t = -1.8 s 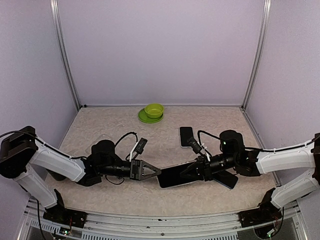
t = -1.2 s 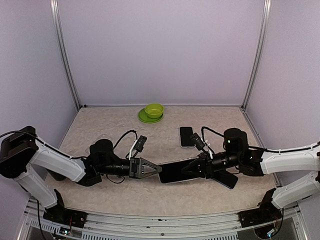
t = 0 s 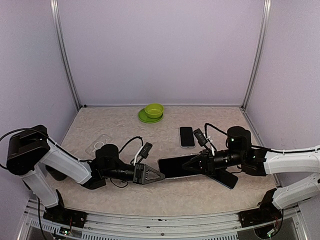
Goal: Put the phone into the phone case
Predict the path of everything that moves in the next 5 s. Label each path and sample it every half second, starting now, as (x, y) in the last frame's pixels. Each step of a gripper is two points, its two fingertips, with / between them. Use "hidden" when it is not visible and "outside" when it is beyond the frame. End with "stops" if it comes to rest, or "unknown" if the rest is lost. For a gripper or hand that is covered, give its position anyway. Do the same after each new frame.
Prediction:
black phone in clear case: (180, 166) (180, 166) (179, 171) (177, 176) (176, 180) (174, 184) (172, 185) (168, 177) (161, 166) (155, 154) (160, 154)
robot's left gripper: (164, 177)/(164, 177) (162, 175)/(164, 174) (158, 166)/(161, 168) (163, 163)/(166, 168) (167, 175)/(170, 181) (169, 183)/(170, 185) (168, 186)/(168, 187) (162, 177)/(163, 178) (155, 167)/(156, 168) (150, 156)/(150, 156) (155, 156)/(155, 156)
robot's right gripper: (183, 166)/(183, 165) (182, 165)/(183, 164) (182, 170)/(182, 169) (180, 178)/(180, 177) (177, 182)/(177, 181) (177, 185)/(176, 184) (175, 183)/(174, 177) (177, 170)/(180, 160) (184, 156)/(189, 151) (183, 157)/(186, 156) (174, 158)/(176, 158)

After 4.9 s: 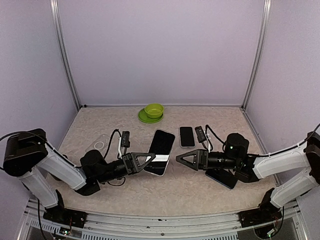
black phone in clear case: (159, 152) (163, 157) (163, 158) (163, 158) (161, 158) (164, 151) (162, 145) (160, 140) (161, 137) stops
robot's left gripper: (154, 156)/(155, 155) (158, 160)/(158, 160) (159, 162)/(159, 161) (159, 161)/(159, 161) (150, 164)/(152, 162) (137, 154)/(137, 153) (122, 152)/(129, 152) (119, 155)/(127, 154) (120, 158)/(128, 157) stops
robot's right gripper: (177, 159)/(179, 158) (168, 160)/(170, 160) (165, 161)/(166, 161) (165, 162)/(165, 162) (162, 160)/(163, 160) (167, 152)/(168, 152) (165, 148)/(166, 149) (162, 141)/(164, 141) (164, 136)/(165, 137) stops

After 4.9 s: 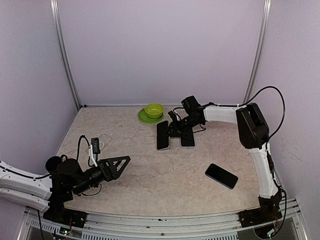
robot's left gripper: (121, 159)/(129, 158) (121, 159)/(129, 158) (121, 160)/(130, 159) (122, 161)/(131, 160) (122, 161)/(131, 160) (120, 158)/(128, 157) (116, 148)/(126, 147) (131, 129)/(148, 136) (140, 118)/(157, 129) (142, 123)/(157, 136) (137, 131)/(150, 142)
robot's right gripper: (165, 135)/(166, 136) (166, 135)/(167, 136) (168, 135)/(170, 136) (169, 135)/(173, 137) (170, 136)/(175, 138) (171, 134)/(176, 137) (182, 130)/(188, 132) (189, 135)/(196, 135) (198, 138)/(206, 138) (212, 157)/(221, 155) (204, 168)/(221, 162)

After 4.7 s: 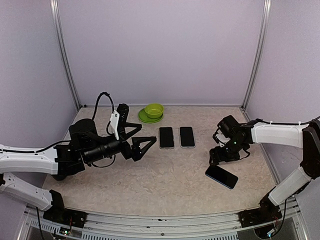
blue-edged black phone: (222, 176) (222, 176) (222, 176) (222, 178) (223, 180) (223, 180) (223, 180) (223, 180) (218, 178) (206, 174) (203, 175)
robot's left gripper: (142, 126)/(155, 139) (126, 131)/(140, 138) (122, 134)/(135, 138) (112, 137)/(127, 134) (103, 140)/(118, 132) (105, 142)/(119, 134) (105, 142)/(119, 134) (104, 142)/(118, 134) (103, 143)/(117, 134) (98, 148)/(112, 138) (93, 147)/(107, 137)
robot's right gripper: (210, 163)/(224, 160) (202, 172)/(219, 165) (204, 176)/(221, 168) (205, 174)/(219, 167) (206, 173)/(217, 167) (204, 174)/(220, 165) (208, 175)/(225, 166) (207, 173)/(223, 167) (205, 172)/(219, 167) (189, 168)/(202, 161) (186, 168)/(202, 158)

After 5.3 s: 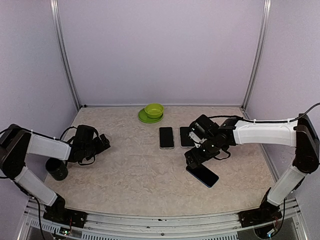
clear phone case with white ring: hidden hidden hidden (106, 149) (106, 149) (106, 149) (106, 149) (106, 150) (106, 150) (107, 152) (115, 160)
robot's left gripper: (93, 150)/(108, 141) (97, 151)/(112, 143) (104, 151)/(117, 141) (113, 152)/(126, 142) (95, 143)/(110, 133) (90, 150)/(105, 141) (92, 153)/(107, 145) (93, 154)/(103, 149) (96, 154)/(100, 152) (102, 155)/(102, 155) (109, 165)/(110, 165)
robot's right gripper: (187, 164)/(204, 155) (187, 167)/(204, 158) (188, 167)/(204, 158) (189, 169)/(206, 160) (187, 171)/(204, 162) (186, 175)/(202, 165) stops

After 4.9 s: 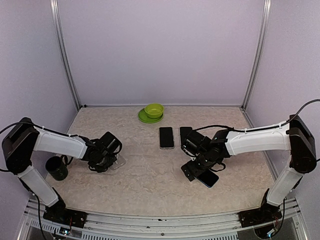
blue-edged black phone: (202, 175) (202, 175) (202, 175) (202, 175) (202, 175) (202, 175) (202, 175) (200, 177) (198, 179) (193, 182) (185, 183)
clear phone case with white ring: (113, 160) (125, 164) (127, 165) (131, 165) (133, 164) (133, 164) (133, 164) (133, 164) (133, 164) hidden hidden
robot's left gripper: (107, 163)/(108, 163) (119, 169)/(119, 168) (125, 172)/(129, 169) (132, 176)/(139, 170) (132, 168)/(147, 159) (119, 165)/(137, 155) (119, 160)/(136, 151) (121, 159)/(138, 150) (124, 162)/(142, 154) (134, 169)/(149, 164) (146, 172)/(156, 169)
robot's right gripper: (186, 175)/(203, 164) (186, 177)/(203, 166) (189, 176)/(206, 164) (191, 177)/(207, 164) (193, 172)/(209, 161) (190, 174)/(206, 163) (189, 174)/(204, 164) (188, 171)/(200, 163) (185, 174)/(196, 166) (177, 180)/(187, 169) (169, 181)/(179, 169)

